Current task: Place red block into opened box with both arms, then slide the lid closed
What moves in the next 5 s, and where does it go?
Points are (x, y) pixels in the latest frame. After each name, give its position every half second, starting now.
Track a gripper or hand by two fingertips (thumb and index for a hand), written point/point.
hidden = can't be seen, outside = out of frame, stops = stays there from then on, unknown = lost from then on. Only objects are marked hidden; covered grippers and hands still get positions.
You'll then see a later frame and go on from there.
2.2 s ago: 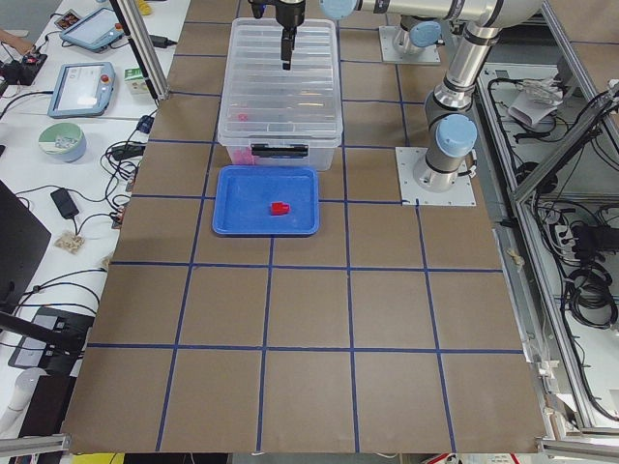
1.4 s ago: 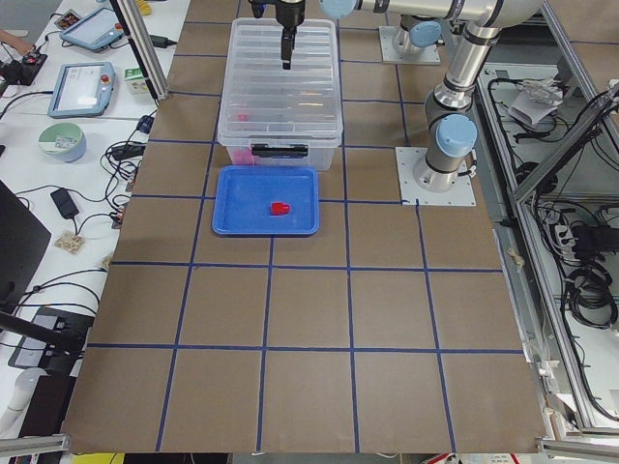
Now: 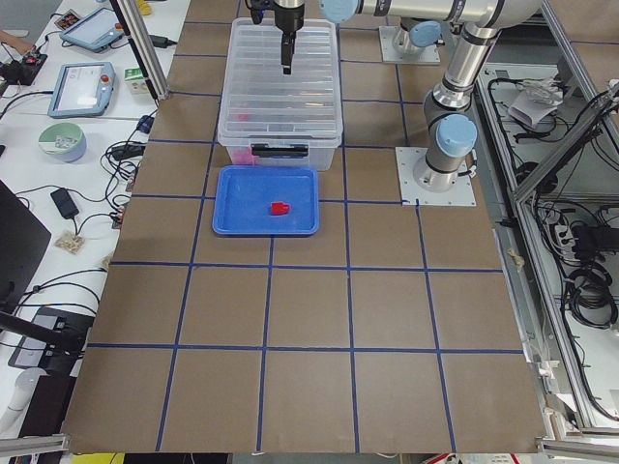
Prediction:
red block: (280, 208) (280, 208) (280, 208) (280, 208) (280, 206) (280, 205) (280, 203) (269, 168) (271, 137) (278, 122) (286, 129)
clear ribbed plastic lid: (281, 78) (281, 74) (282, 59) (282, 42) (283, 39) (283, 36) stops
left gripper: (287, 74)/(287, 68) (279, 132)/(279, 124) (274, 180)/(274, 171) (268, 226)/(269, 216) (269, 223)/(270, 214) (271, 217)/(271, 209) (273, 211)/(273, 204) (261, 176)/(262, 169) (264, 144)/(264, 137) (271, 129)/(271, 122) (280, 134)/(280, 127)

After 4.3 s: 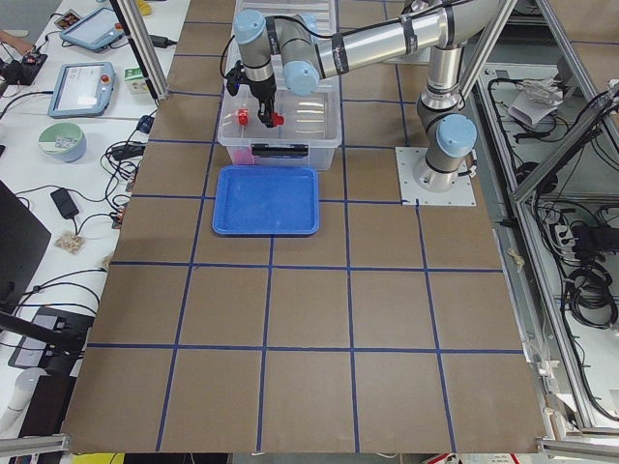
red block: (275, 119) (282, 126) (290, 133) hidden hidden hidden hidden hidden hidden hidden hidden
clear ribbed plastic lid: (283, 33) (283, 33) (283, 33) (283, 33) (283, 33) (283, 33) (283, 33) (283, 34) (283, 39) (283, 53) (282, 68)
left gripper: (268, 127)/(268, 120) (276, 132)/(276, 125) (285, 137)/(285, 131) (289, 139)/(289, 133) (289, 136)/(289, 130) (287, 114)/(288, 107) (286, 91)/(286, 84) (284, 77)/(285, 71) stops

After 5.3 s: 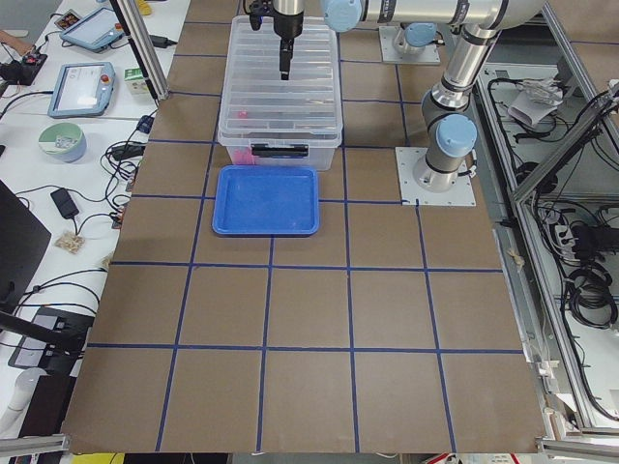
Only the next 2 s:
human hand: (35, 48)/(31, 54) (35, 48)/(31, 54) (35, 48)/(31, 54) (35, 46)/(32, 52) (33, 38)/(37, 41)

